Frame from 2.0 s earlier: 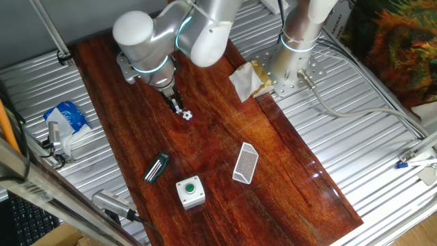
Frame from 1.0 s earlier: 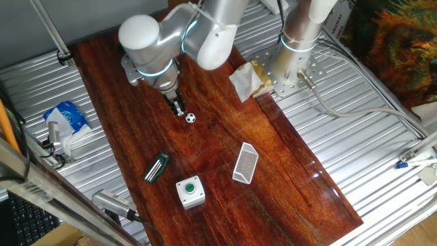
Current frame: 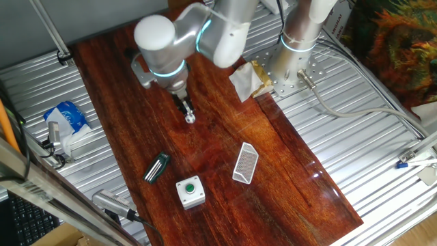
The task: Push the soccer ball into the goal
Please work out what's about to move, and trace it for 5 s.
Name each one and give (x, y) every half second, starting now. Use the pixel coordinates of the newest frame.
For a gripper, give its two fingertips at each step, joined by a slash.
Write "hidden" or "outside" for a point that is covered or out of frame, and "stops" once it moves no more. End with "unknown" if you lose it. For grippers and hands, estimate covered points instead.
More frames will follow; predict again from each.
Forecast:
small soccer ball: (190, 118) (197, 131) (201, 137) (203, 135) (207, 132) stops
gripper: (185, 112)/(185, 112) (188, 123)/(188, 123) (192, 127)/(192, 127) (191, 129)/(191, 129) (192, 128)/(192, 128) (192, 128)/(192, 128) (191, 127)/(191, 127) (188, 120)/(188, 120) (177, 114)/(177, 114) stops

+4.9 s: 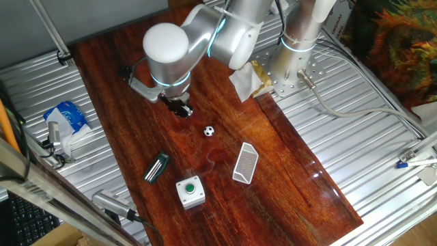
gripper: (177, 114)/(177, 114) (178, 114)/(178, 114) (178, 114)/(178, 114) (176, 113)/(176, 113) (174, 110)/(174, 110) (177, 114)/(177, 114) (177, 113)/(177, 113) (177, 113)/(177, 113) (177, 113)/(177, 113) (183, 114)/(183, 114) (198, 117)/(198, 117)

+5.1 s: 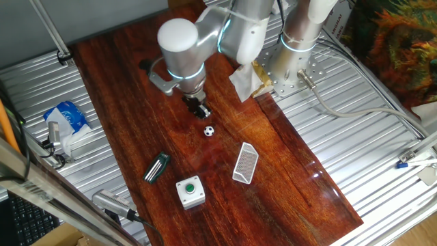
small soccer ball: (209, 131) (209, 131) (212, 130) (216, 129) (219, 128) (220, 128) (218, 126) (219, 127) (221, 132) (225, 142) (234, 162)
gripper: (198, 117)/(198, 117) (202, 124)/(202, 124) (204, 130)/(204, 130) (206, 134)/(206, 134) (205, 128)/(205, 128) (207, 117)/(207, 117) (214, 115)/(214, 115) (217, 116)/(217, 116) (217, 122)/(217, 122) (217, 134)/(217, 134) (216, 139)/(216, 139)

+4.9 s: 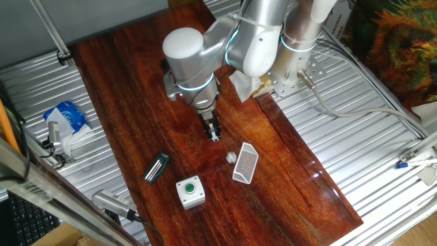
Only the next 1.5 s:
small soccer ball: (231, 157) (242, 175) stops

